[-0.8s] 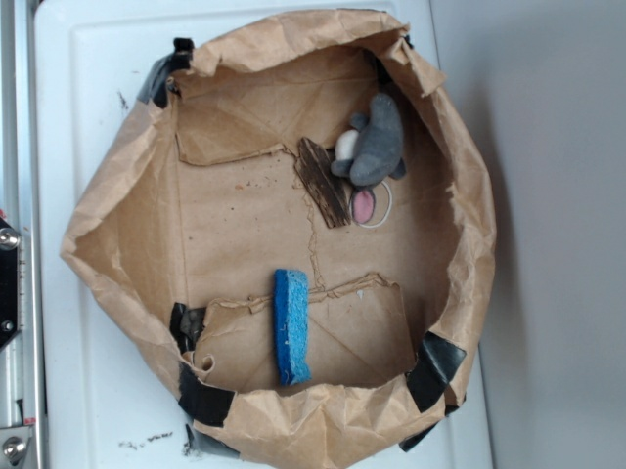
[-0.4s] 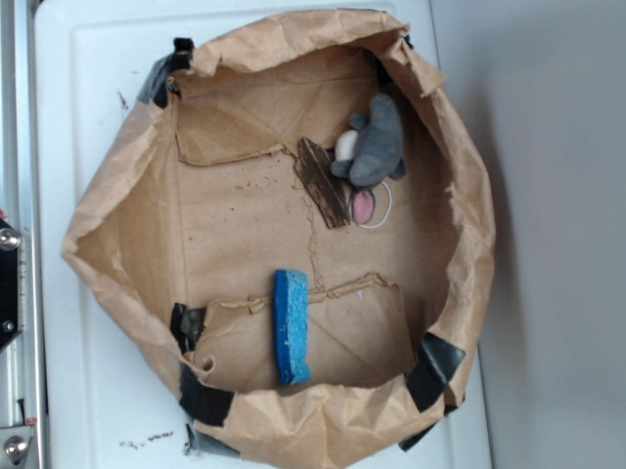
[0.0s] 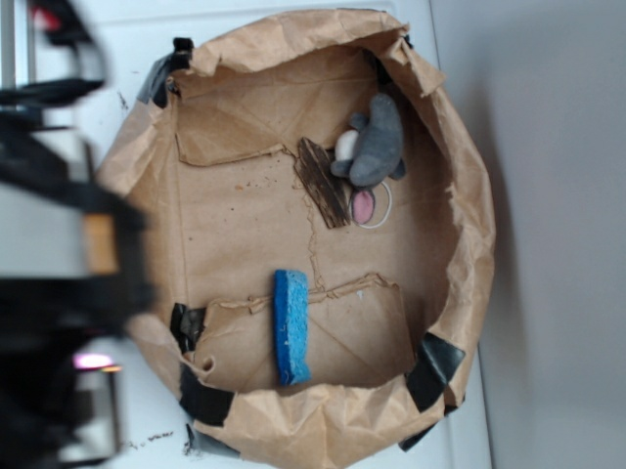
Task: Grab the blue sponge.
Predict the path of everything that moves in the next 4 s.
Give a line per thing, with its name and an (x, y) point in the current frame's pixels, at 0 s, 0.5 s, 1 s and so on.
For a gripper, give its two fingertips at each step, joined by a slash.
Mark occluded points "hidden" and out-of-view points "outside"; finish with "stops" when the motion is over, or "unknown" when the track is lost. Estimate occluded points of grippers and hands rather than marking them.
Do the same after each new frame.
blue sponge: (291, 326) (291, 326) (291, 326) (291, 326) (291, 326) (293, 329) (298, 316) (307, 277) (316, 237)
black robot gripper: outside outside (245, 272)/(337, 184) (259, 249)/(342, 173) (274, 239)/(347, 176) (274, 294)/(331, 264) (279, 314)/(322, 301) (291, 281)/(324, 259) (303, 248)/(327, 217)

